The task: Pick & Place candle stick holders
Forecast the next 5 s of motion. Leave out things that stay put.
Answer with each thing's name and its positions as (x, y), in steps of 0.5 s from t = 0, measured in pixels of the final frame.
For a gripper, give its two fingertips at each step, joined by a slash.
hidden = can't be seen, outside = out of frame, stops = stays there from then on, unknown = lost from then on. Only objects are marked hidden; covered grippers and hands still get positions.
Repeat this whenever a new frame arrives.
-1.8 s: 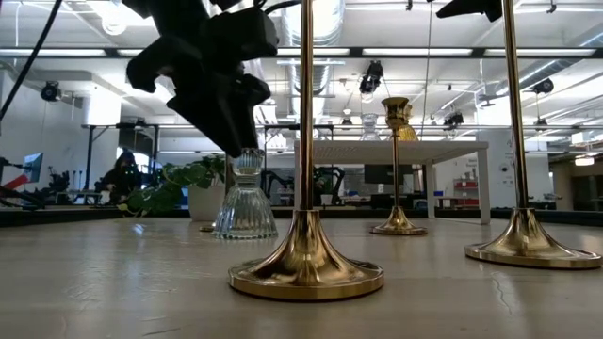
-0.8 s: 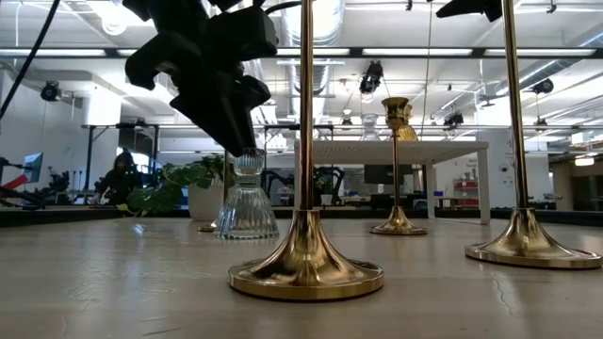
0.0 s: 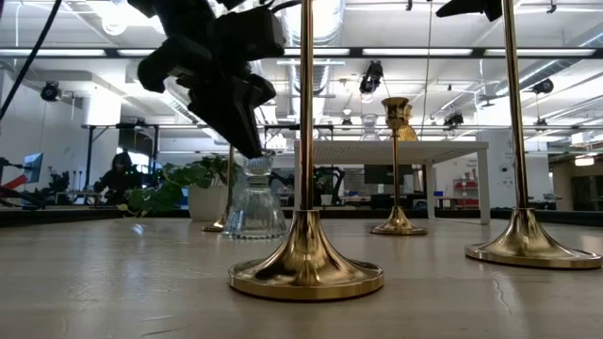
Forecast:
clear ribbed glass candle holder: (255, 195) (250, 188) (251, 186) (280, 131) (308, 76) (337, 21) (330, 26) (324, 30) (326, 29) (330, 28) (346, 18)
robot's left gripper: (246, 165)/(244, 165) (247, 138)/(246, 138) (248, 135)/(247, 135) (267, 75)/(266, 75) (297, 26)/(297, 25) outside outside outside outside outside outside
robot's right gripper: (426, 0)/(433, 15) (426, 0)/(433, 15) (426, 1)/(434, 16) outside/(433, 15) outside outside/(368, 2) outside/(328, 10) (314, 6)/(320, 24) (307, 11)/(313, 29) (308, 15)/(312, 24) (327, 12)/(332, 18)

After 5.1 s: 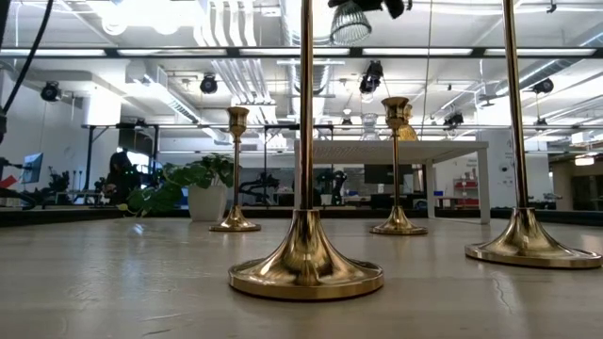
clear ribbed glass candle holder: (350, 16) (363, 50) (351, 88) (354, 113) (354, 119) (349, 112) (346, 83) (354, 83) (352, 99) (350, 115) (351, 119)
robot's right gripper: (331, 4)/(336, 11) (349, 36)/(356, 41) (335, 77)/(343, 81) (340, 105)/(349, 107) (340, 109)/(347, 112) (335, 110)/(343, 112) (338, 75)/(347, 78) (346, 75)/(356, 79) (327, 111)/(338, 112) (340, 106)/(351, 108) (345, 118)/(356, 119)

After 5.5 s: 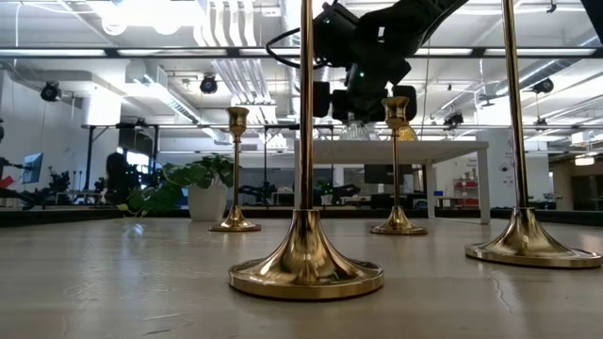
robot's right gripper: (348, 121)/(359, 122) (350, 123)/(361, 123) (343, 124)/(366, 125) (342, 118)/(365, 118) (345, 95)/(369, 94) (358, 41)/(380, 42) (408, 17)/(424, 21) (440, 46)/(453, 50) (438, 96)/(454, 97) (422, 114)/(444, 115) (399, 122)/(415, 123)

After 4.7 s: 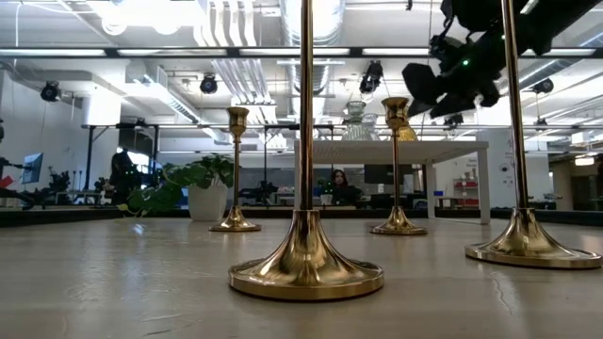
amber glass candle holder: (404, 124) (404, 124) (404, 124) (401, 124) (397, 124) (393, 124) stops
robot's left gripper: outside outside outside outside outside outside outside outside stops
robot's right gripper: (408, 114)/(427, 116) (397, 122)/(413, 124) (394, 120)/(408, 123) (391, 120)/(403, 123) (395, 121)/(399, 123) (393, 120)/(398, 121) (389, 81)/(398, 85) (384, 61)/(393, 64) (393, 11)/(397, 15) outside outside

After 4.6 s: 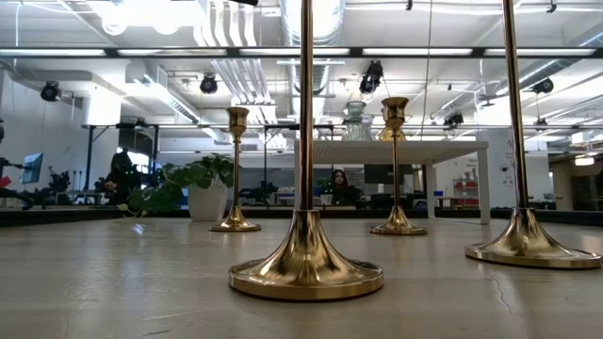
tall brass candlestick: (518, 121) (518, 121) (518, 121) (518, 121) (518, 121) (518, 121) (518, 121) (515, 109) (511, 89) (506, 69) (472, 35)
robot's right gripper: outside outside outside outside outside outside (543, 86)/(527, 98) (541, 12)/(506, 47) (505, 6)/(485, 30) (475, 22)/(475, 22) outside

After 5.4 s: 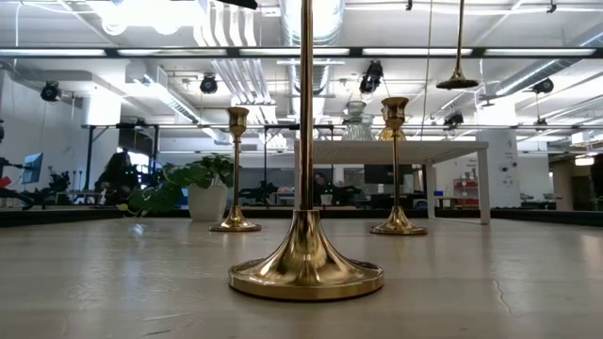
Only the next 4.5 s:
tall brass candlestick: (460, 31) (442, 50) (422, 83) (416, 95) stops
robot's right gripper: outside (433, 19)/(433, 19) (409, 63)/(409, 64) (401, 74)/(401, 74) (414, 82)/(414, 82) (407, 91)/(408, 91) (405, 93)/(405, 93) (405, 94)/(405, 94) (407, 98)/(410, 99) (412, 81)/(420, 85)

